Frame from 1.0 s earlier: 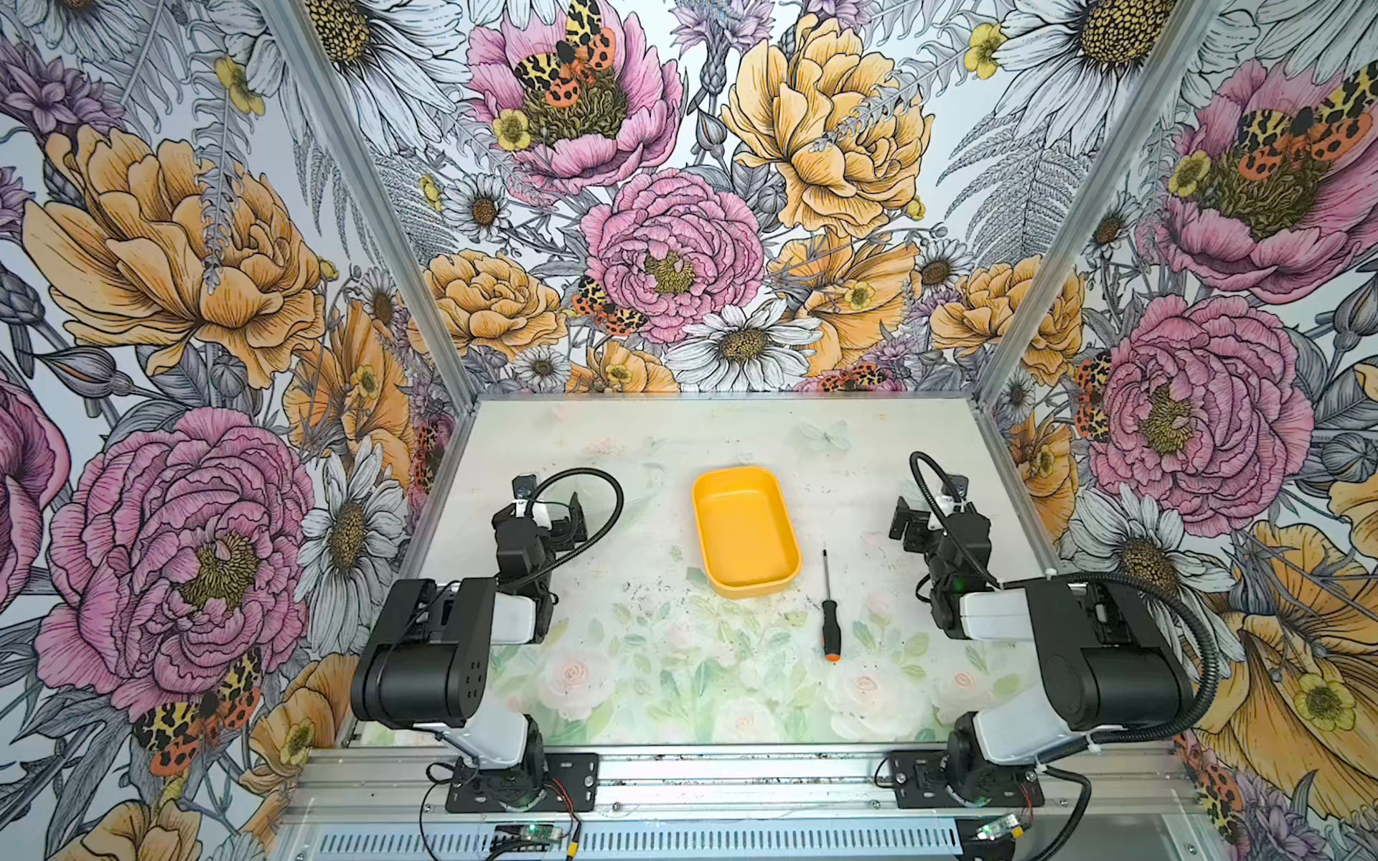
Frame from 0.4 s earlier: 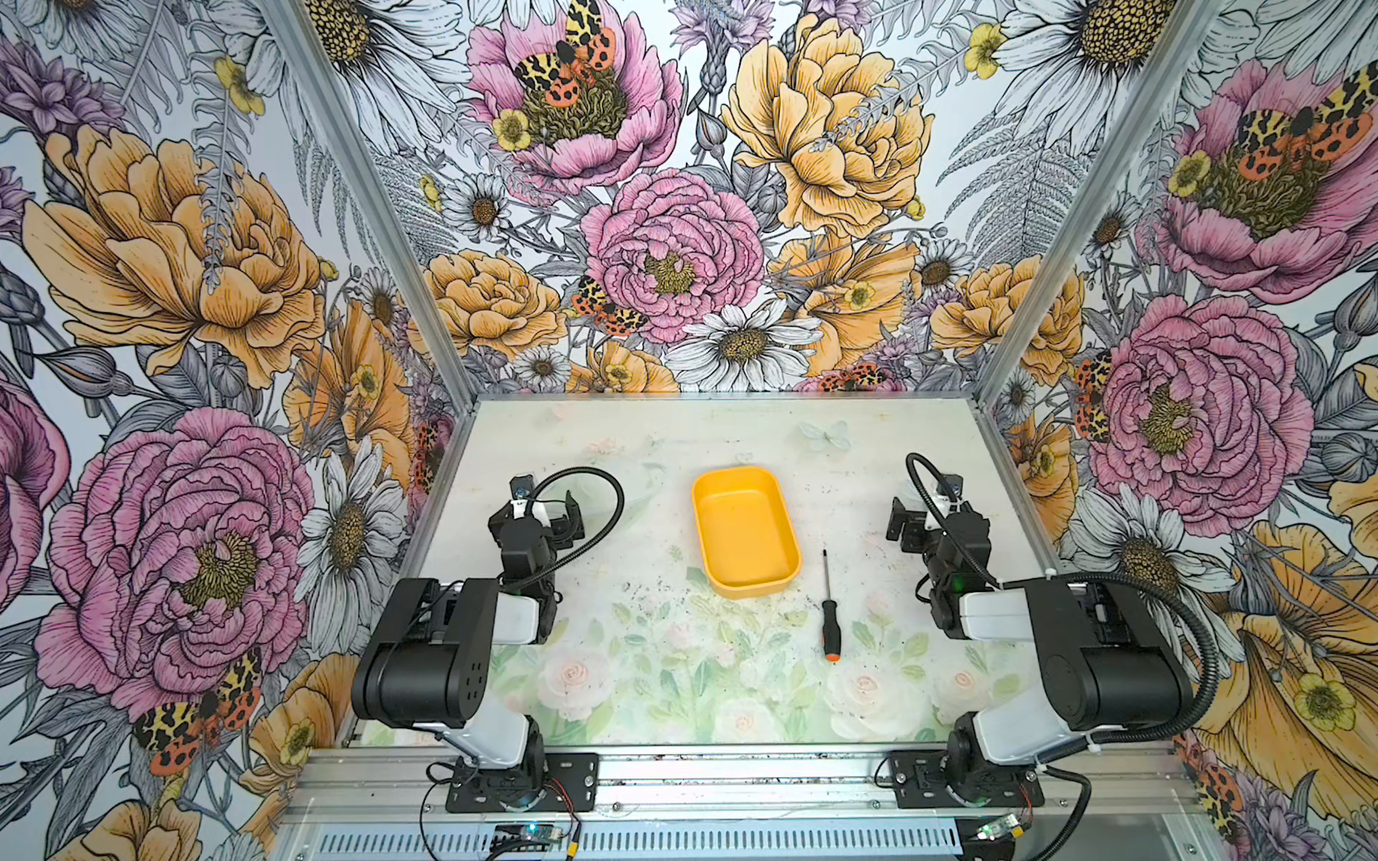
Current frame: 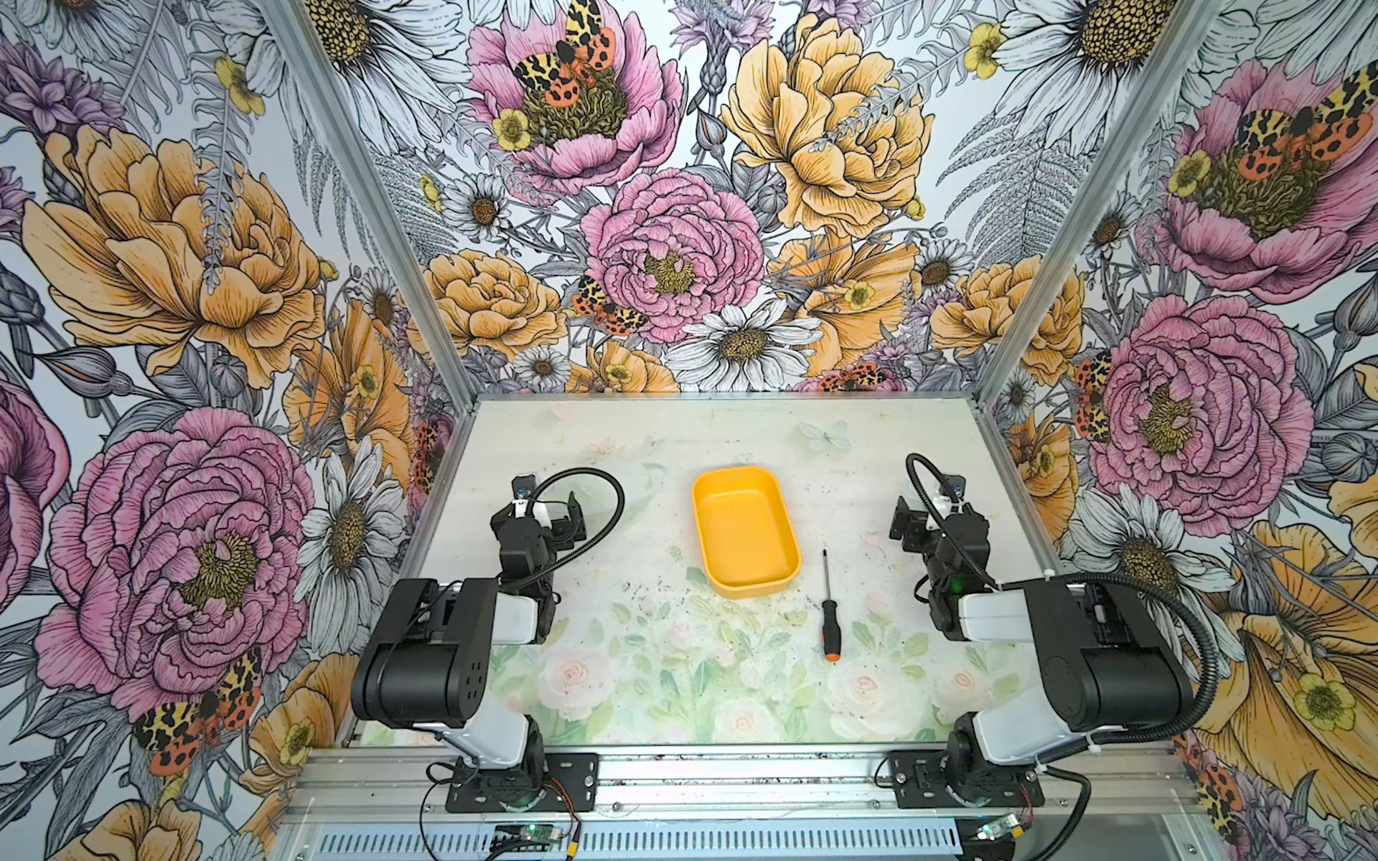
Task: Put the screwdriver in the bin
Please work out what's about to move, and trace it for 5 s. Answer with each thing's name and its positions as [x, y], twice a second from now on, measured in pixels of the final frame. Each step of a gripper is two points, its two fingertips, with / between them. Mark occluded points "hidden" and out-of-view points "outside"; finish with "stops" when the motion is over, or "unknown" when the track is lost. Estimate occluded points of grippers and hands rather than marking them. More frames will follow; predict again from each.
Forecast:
black and orange screwdriver: [829, 611] [829, 611] [829, 611] [829, 611] [829, 611] [829, 611] [832, 552] [800, 499] [744, 499] [749, 529] [749, 540]
left gripper: [512, 499]/[573, 493] [512, 465]/[581, 456] [585, 495]/[641, 499] [597, 508]/[648, 515] [599, 512]/[650, 519] [599, 514]/[650, 521] stops
right gripper: [900, 497]/[958, 502] [909, 452]/[973, 458] [825, 572]/[876, 570] [812, 616]/[854, 614] [819, 629]/[848, 627] [823, 633]/[844, 630] [826, 573]/[846, 571] [793, 520]/[814, 517] [739, 518]/[758, 514] [743, 546]/[762, 541] [740, 553]/[762, 549]

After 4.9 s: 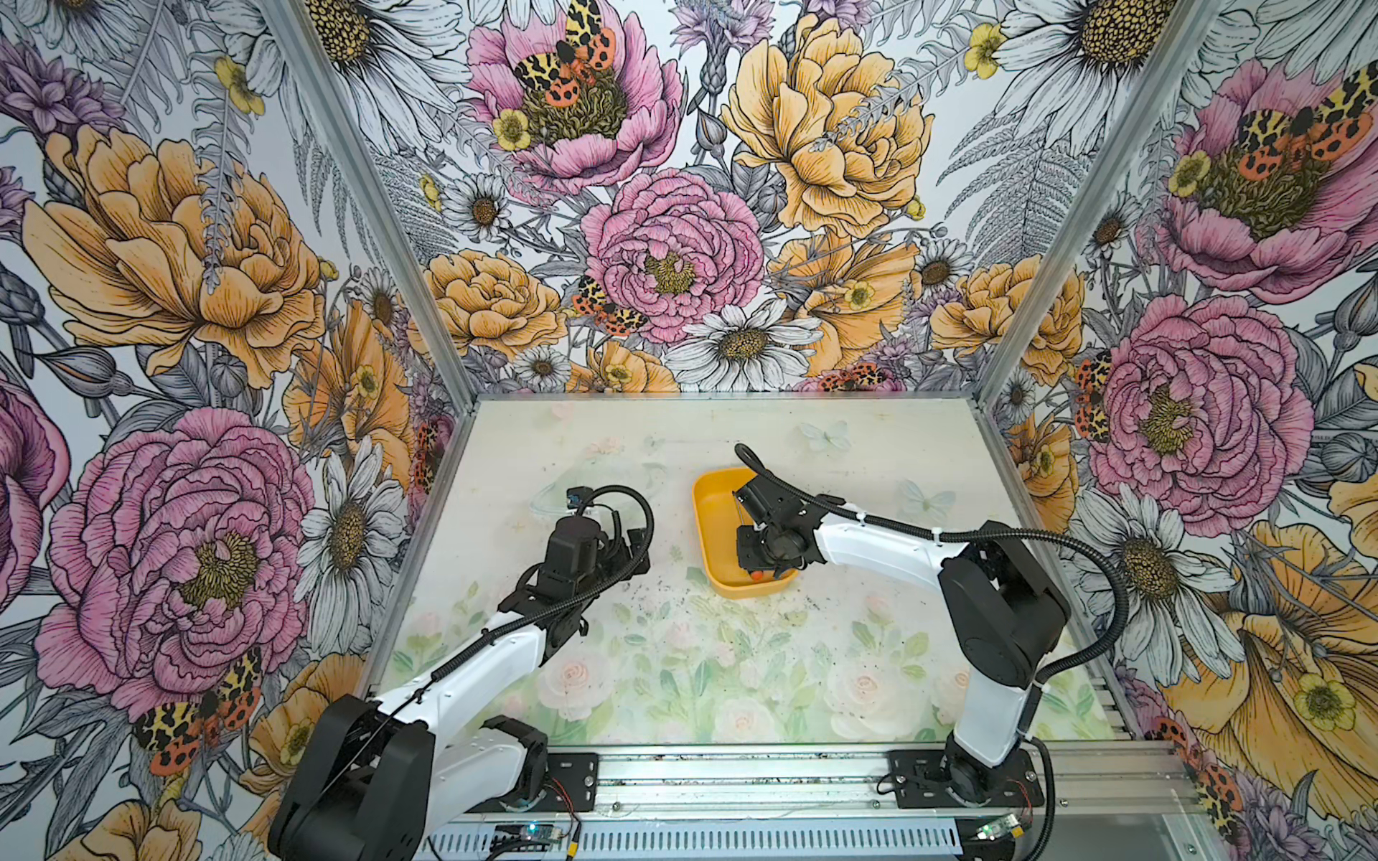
black and orange screwdriver: [749, 540] [746, 540] [740, 540] [728, 544] [719, 543] stops
left gripper: [594, 523]/[646, 530] [594, 523]/[646, 530] [594, 523]/[646, 530] [594, 523]/[646, 530] [581, 516]/[636, 521] [544, 506]/[607, 503] [513, 496]/[581, 489] [502, 504]/[566, 497] [509, 498]/[572, 490] stops
right gripper: [741, 553]/[762, 549] [736, 551]/[764, 547] [729, 551]/[768, 547] [724, 531]/[770, 526] [808, 496]/[859, 493] [876, 494]/[932, 495] [916, 491]/[976, 498] [926, 499]/[986, 506] [907, 495]/[966, 501] stops

